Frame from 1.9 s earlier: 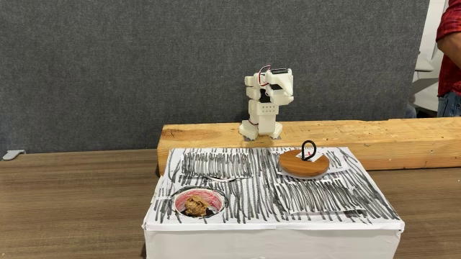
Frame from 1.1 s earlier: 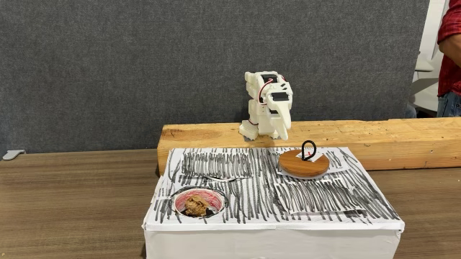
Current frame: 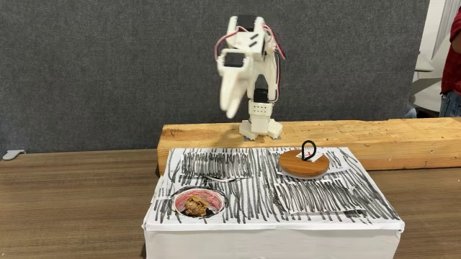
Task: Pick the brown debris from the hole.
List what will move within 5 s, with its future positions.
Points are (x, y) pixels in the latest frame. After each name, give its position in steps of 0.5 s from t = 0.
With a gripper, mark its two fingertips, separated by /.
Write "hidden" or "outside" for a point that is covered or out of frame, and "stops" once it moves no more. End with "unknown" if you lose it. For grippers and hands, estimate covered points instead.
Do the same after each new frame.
white robot gripper: (223, 109)/(230, 117) (191, 140)/(202, 140) (190, 158)/(202, 155) (189, 176)/(201, 171) (189, 194)/(200, 187) (191, 199)/(202, 191) (192, 205)/(203, 196) (194, 209)/(204, 199) (195, 214)/(205, 206) stops

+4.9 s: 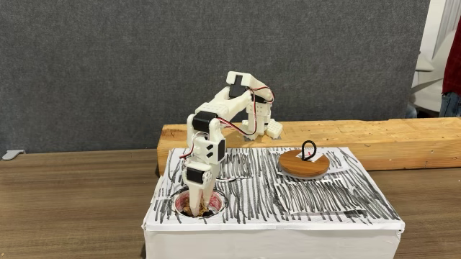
white robot gripper: (195, 214)/(205, 206) (196, 217)/(205, 209) (199, 214)/(206, 209) (202, 212)/(207, 210) (203, 206)/(206, 205) (198, 184)/(200, 182) (197, 176)/(199, 176) (197, 176)/(199, 176) (192, 179)/(199, 176) (195, 197)/(202, 191) (196, 204)/(204, 197)

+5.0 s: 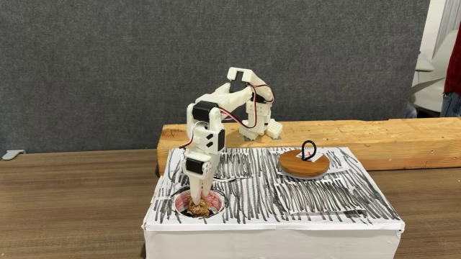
crumpled brown debris ball: (198, 207) (199, 206) (199, 206) (198, 207) (198, 207) (198, 207) (197, 207) (198, 206) (195, 206) (198, 206) (207, 206)
small brown debris scrap: (198, 212) (198, 212) (198, 212) (198, 212) (198, 212) (198, 212) (198, 212) (198, 212) (196, 212) (199, 212) (207, 212)
white robot gripper: (196, 204)/(204, 197) (189, 209)/(205, 196) (189, 212)/(206, 199) (188, 214)/(206, 202) (189, 216)/(205, 205) (194, 215)/(205, 206) (198, 214)/(205, 207) (204, 209)/(206, 207) (199, 196)/(201, 194) (198, 182)/(201, 181) (203, 174)/(206, 172)

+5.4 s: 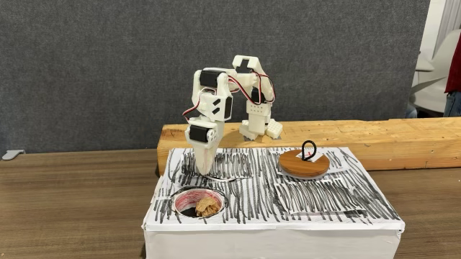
crumpled brown debris ball: (207, 206) (207, 206) (207, 206) (207, 206) (207, 206) (208, 207) (208, 206) (209, 203) (207, 196) (217, 178) (233, 153)
white robot gripper: (202, 174)/(206, 172) (200, 197)/(212, 186) (198, 206)/(213, 191) (196, 206)/(211, 191) (194, 206)/(209, 191) (195, 216)/(210, 200) (196, 215)/(209, 202) (203, 211)/(209, 202) (206, 204)/(209, 198) (215, 186)/(218, 180) (232, 160)/(234, 155)

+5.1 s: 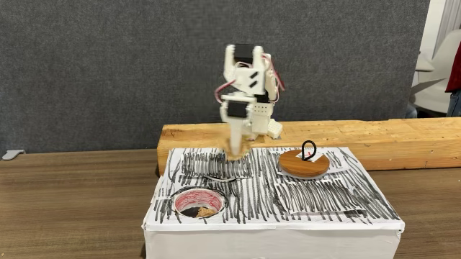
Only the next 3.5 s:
crumpled brown debris ball: (236, 148) (274, 150) (272, 150) (272, 173) (270, 208) stops
white robot gripper: (235, 155)/(238, 150) (274, 158)/(273, 151) (273, 158)/(272, 151) (273, 161)/(272, 151) stops

